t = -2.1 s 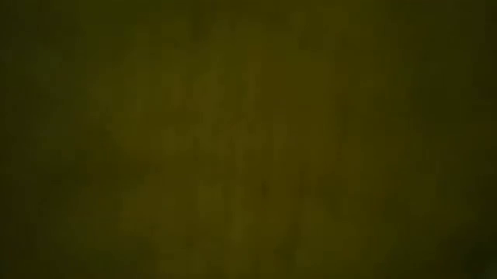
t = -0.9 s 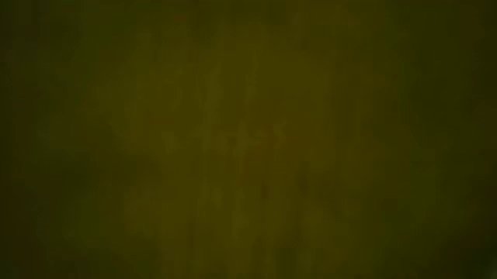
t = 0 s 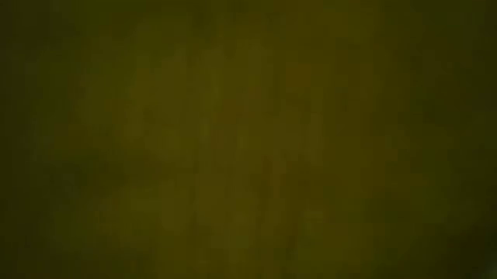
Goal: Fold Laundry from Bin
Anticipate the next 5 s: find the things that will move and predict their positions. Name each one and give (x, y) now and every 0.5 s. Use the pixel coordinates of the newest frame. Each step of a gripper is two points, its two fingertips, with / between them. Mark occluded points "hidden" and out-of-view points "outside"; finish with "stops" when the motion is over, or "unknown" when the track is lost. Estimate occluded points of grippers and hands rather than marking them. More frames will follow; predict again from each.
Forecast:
yellow shirt: (248, 139) (248, 139) (248, 139) (245, 137) (228, 138) (235, 141) (247, 140) stops

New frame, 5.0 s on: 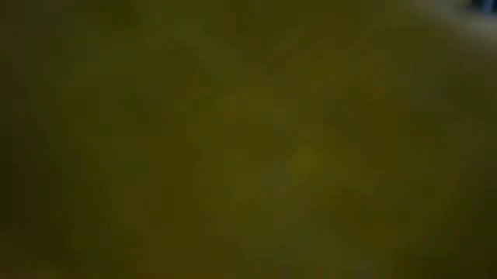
yellow shirt: (247, 140) (247, 140) (247, 140) (247, 140) (247, 140) (247, 140) (247, 140) (246, 151) (244, 178) (241, 205) (245, 203)
right gripper: outside outside outside outside outside outside outside outside outside (439, 195)/(452, 195) (412, 186)/(424, 186)

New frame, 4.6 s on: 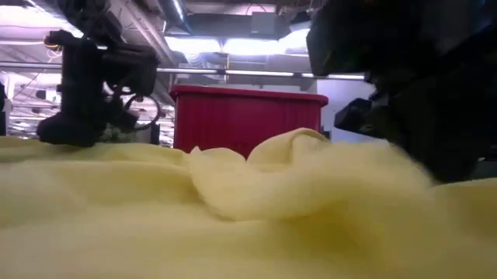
yellow shirt: (241, 211) (246, 201) (251, 192) (256, 182) (255, 181) (253, 180) (252, 180) (252, 180) (252, 180) (251, 180) (242, 177)
left gripper: (71, 163)/(81, 163) (70, 156)/(81, 155) (69, 148)/(81, 148) (68, 141)/(81, 140) (44, 144)/(61, 141) (19, 148)/(41, 142) (59, 144)/(78, 138) (119, 140)/(133, 134) (91, 152)/(108, 148) (62, 164)/(81, 162) (74, 165)/(86, 164)
right gripper: (439, 195)/(452, 195) (406, 183)/(417, 183) (372, 172)/(382, 171) (339, 160)/(347, 159) (355, 160)/(364, 160) (370, 161)/(380, 161) (386, 150)/(402, 151) (392, 138)/(416, 141) (359, 152)/(377, 154) (335, 166)/(349, 166) (353, 164)/(361, 165)

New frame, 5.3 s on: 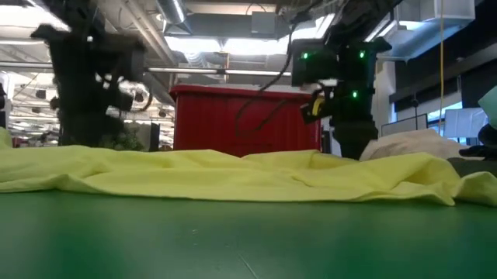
yellow shirt: (241, 175) (241, 175) (238, 175) (229, 176) (224, 177) (224, 177) (223, 176) (222, 174) (219, 174) stops
left gripper: (79, 163)/(93, 161) (113, 143)/(123, 140) (116, 147)/(122, 142) (67, 181)/(74, 176) (52, 177)/(61, 173) (51, 180)/(56, 173) (47, 179)/(54, 175) (64, 170)/(72, 168) (171, 131)/(178, 126) (241, 118)/(247, 111) (258, 143)/(263, 137)
right gripper: (346, 164)/(356, 164) (356, 149)/(363, 151) (369, 140)/(378, 144) (382, 144)/(399, 150) (370, 149)/(387, 156) (366, 157)/(380, 167) (375, 169)/(386, 174) (386, 164)/(392, 166) (363, 115)/(368, 118) (346, 83)/(350, 87) (338, 79)/(343, 83)

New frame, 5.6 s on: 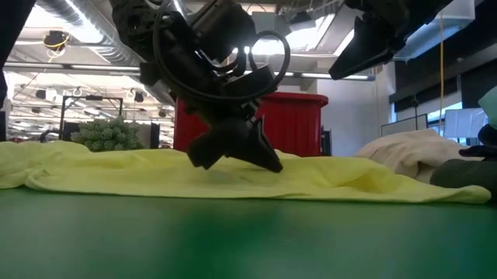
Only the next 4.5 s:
yellow shirt: (217, 174) (232, 157) (215, 147) (203, 139) (198, 137) (195, 136) (194, 136) (195, 140) (198, 141) (200, 148)
left gripper: (277, 173)/(282, 167) (269, 99)/(274, 94) (252, 50)/(256, 45) (242, 26)/(246, 21) (237, 20)/(242, 14) (234, 21)/(239, 15) (233, 28)/(238, 22) (230, 35)/(235, 30) (230, 37)/(235, 32) (227, 45)/(232, 40)
right gripper: (329, 73)/(335, 79) (340, 86)/(344, 91) (343, 120)/(347, 126) (318, 134)/(321, 139) (290, 113)/(293, 116) (269, 83)/(272, 87) (242, 88)/(246, 92) (225, 98)/(230, 102) (238, 97)/(244, 102) (244, 91)/(252, 96)

